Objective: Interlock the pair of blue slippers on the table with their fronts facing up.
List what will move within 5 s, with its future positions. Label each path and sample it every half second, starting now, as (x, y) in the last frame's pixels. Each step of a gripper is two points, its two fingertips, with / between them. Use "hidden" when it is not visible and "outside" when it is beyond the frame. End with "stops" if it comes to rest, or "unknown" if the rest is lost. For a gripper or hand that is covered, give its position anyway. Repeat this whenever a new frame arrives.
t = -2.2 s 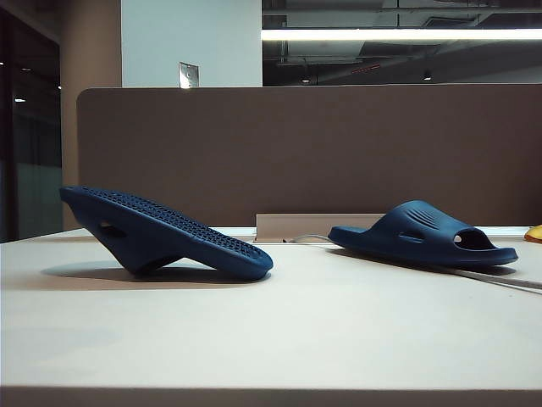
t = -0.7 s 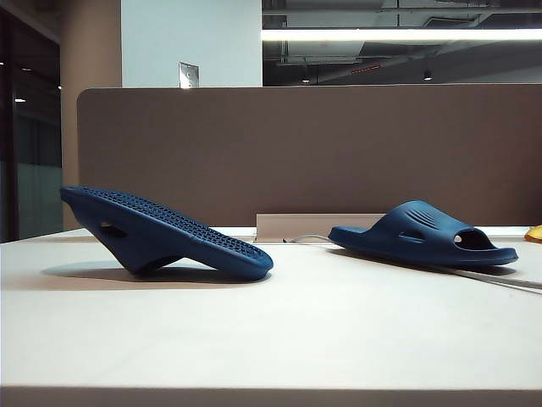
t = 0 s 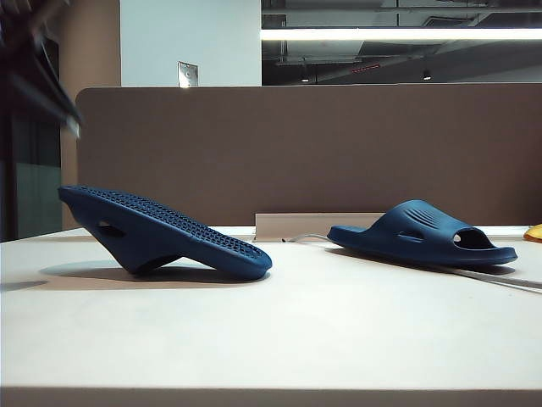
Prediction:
blue slipper: (163, 232) (163, 232) (163, 232) (164, 227) (170, 202) (180, 181) (194, 189) (199, 181) (207, 170) stops
robot's left gripper: (107, 138)/(111, 134) (12, 182)/(50, 149) (85, 204)/(106, 164) (109, 205)/(111, 200) (125, 158)/(126, 153) (128, 152)/(129, 147) (147, 154)/(148, 148) (143, 168)/(144, 163) (152, 138)/(152, 133) (161, 139)/(161, 134) (157, 143)/(158, 138)
robot's right gripper: outside outside outside outside outside outside (476, 120)/(497, 151) (483, 143)/(508, 156) (498, 161)/(520, 179) (441, 183)/(460, 207) (441, 196)/(460, 221)

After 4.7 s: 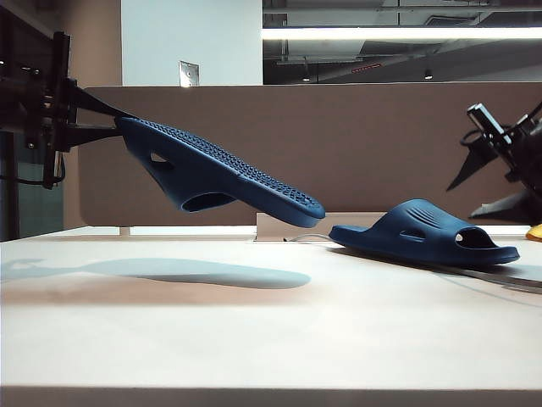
blue slipper: (212, 171) (209, 170) (204, 170) (200, 170) (199, 170) (200, 169) (201, 168) (201, 168) (200, 167) (197, 153) (191, 149)
blue slipper: (422, 237) (422, 237) (422, 237) (422, 237) (422, 237) (422, 237) (422, 237) (415, 235) (407, 233) (396, 227) (378, 211)
robot's left gripper: (160, 141)/(160, 135) (158, 141)/(158, 136) (157, 141)/(158, 136) (150, 142)/(150, 137) (149, 142)/(150, 137) (150, 141)/(150, 136) (150, 141)/(151, 135) (150, 140)/(151, 135) (150, 140)/(151, 135) (143, 139)/(143, 133) (130, 143)/(130, 138)
robot's right gripper: (439, 190)/(458, 214) (442, 204)/(461, 227) (452, 214)/(473, 236) (498, 205)/(521, 225) (508, 228)/(540, 247) (480, 241)/(506, 267) (477, 237)/(501, 264) (470, 235)/(492, 261) (474, 243)/(479, 248) (466, 235)/(470, 240) (463, 179)/(466, 181)

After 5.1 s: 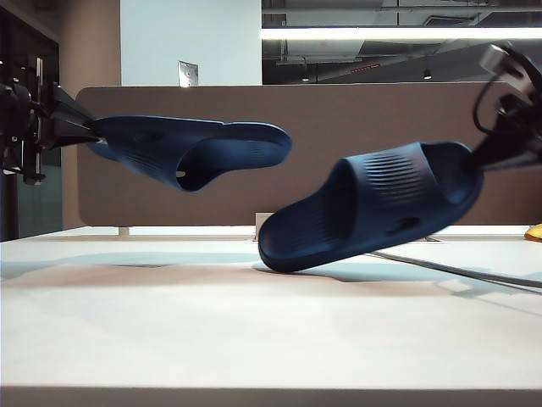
blue slipper: (190, 149) (191, 152) (192, 156) (193, 156) (199, 153) (202, 155) (201, 162) (189, 181) (169, 175) (161, 168) (192, 186)
blue slipper: (373, 206) (325, 191) (327, 172) (374, 176) (393, 185) (397, 189) (394, 192) (387, 192) (381, 194) (362, 212) (354, 211)
robot's left gripper: (129, 147)/(129, 142) (130, 149)/(129, 144) (131, 154)/(130, 149) (131, 154)/(131, 148) (142, 131)/(142, 125) (142, 144)/(142, 139) (141, 138)/(142, 133) (142, 134)/(143, 130) (131, 121)/(133, 120) (133, 125)/(135, 124) (172, 178)/(173, 181)
robot's right gripper: (450, 164)/(453, 165) (400, 136)/(403, 135) (387, 96)/(389, 94) (431, 115)/(435, 114) (455, 128)/(460, 129) (458, 134)/(463, 134) (462, 141)/(467, 142) (454, 142)/(459, 142) (451, 142)/(456, 143) (437, 182)/(442, 182) (429, 178)/(433, 179)

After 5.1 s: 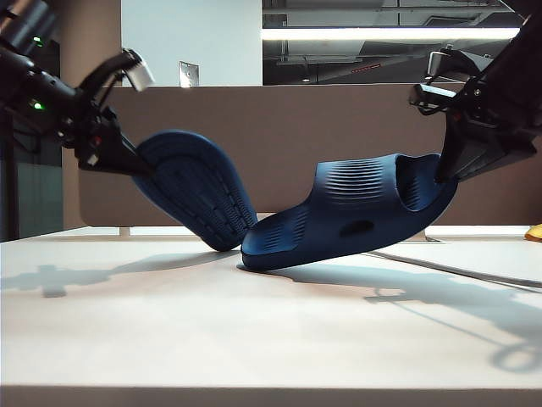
blue slipper: (196, 188) (155, 222) (158, 246) (158, 246) (158, 246) (158, 246) (158, 246) (158, 246) (167, 244) (165, 236) (141, 233)
blue slipper: (353, 211) (359, 214) (367, 215) (374, 215) (374, 214) (371, 212) (369, 212) (369, 212) (369, 212) (365, 210) (367, 137)
robot's left gripper: (172, 182)/(174, 185) (151, 213)/(153, 221) (140, 228)/(153, 231) (88, 260)/(116, 240) (63, 254)/(91, 229) (78, 275)/(109, 241) (92, 284)/(119, 249) (101, 289)/(126, 255) (122, 279)/(129, 270) (121, 261)/(124, 256) (73, 249)/(76, 245)
robot's right gripper: (428, 178)/(433, 179) (439, 180)/(444, 181) (453, 180)/(457, 181) (460, 180)/(464, 181) (454, 175)/(458, 176) (450, 175)/(455, 176) (450, 175)/(455, 176) (450, 174)/(455, 176) (450, 175)/(454, 176) (446, 173)/(451, 174) (459, 110)/(462, 113)

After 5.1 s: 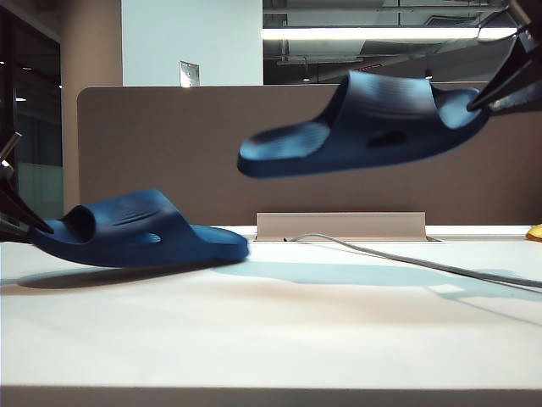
blue slipper: (138, 233) (173, 216) (194, 226) (214, 240) (246, 256) (253, 246) (259, 232) (260, 222) (238, 220) (223, 249) (220, 261)
blue slipper: (367, 129) (361, 141) (364, 180) (373, 194) (380, 208) (364, 206) (357, 198) (354, 188) (324, 184) (301, 210) (289, 219)
robot's left gripper: (75, 251)/(78, 247) (107, 229)/(109, 224) (118, 242)/(119, 237) (137, 248)/(138, 243) (161, 256)/(162, 250) (175, 232)/(176, 227) (183, 217)/(184, 212) (187, 214)/(188, 209) (160, 222)/(162, 216) (146, 255)/(151, 248) (132, 271)/(142, 261)
robot's right gripper: (458, 104)/(461, 107) (455, 116)/(458, 120) (468, 157)/(471, 161) (476, 165)/(479, 168) (463, 180)/(466, 183) (438, 192)/(442, 195) (417, 176)/(437, 193) (407, 172)/(444, 197) (413, 169)/(456, 195) stops

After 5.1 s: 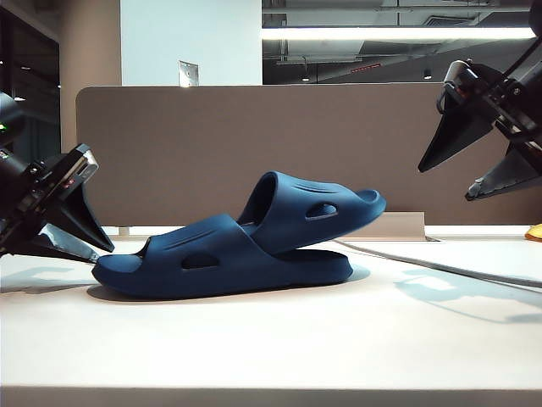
robot's left gripper: (131, 271)/(141, 261) (126, 244)/(143, 229) (125, 68)/(131, 63) outside outside outside outside/(4, 38) outside (5, 129)/(13, 126) (6, 150)/(14, 147) (1, 214)/(3, 214)
robot's right gripper: (412, 166)/(455, 194) (404, 138)/(433, 162) (410, 38)/(427, 55) outside outside outside outside outside outside outside outside

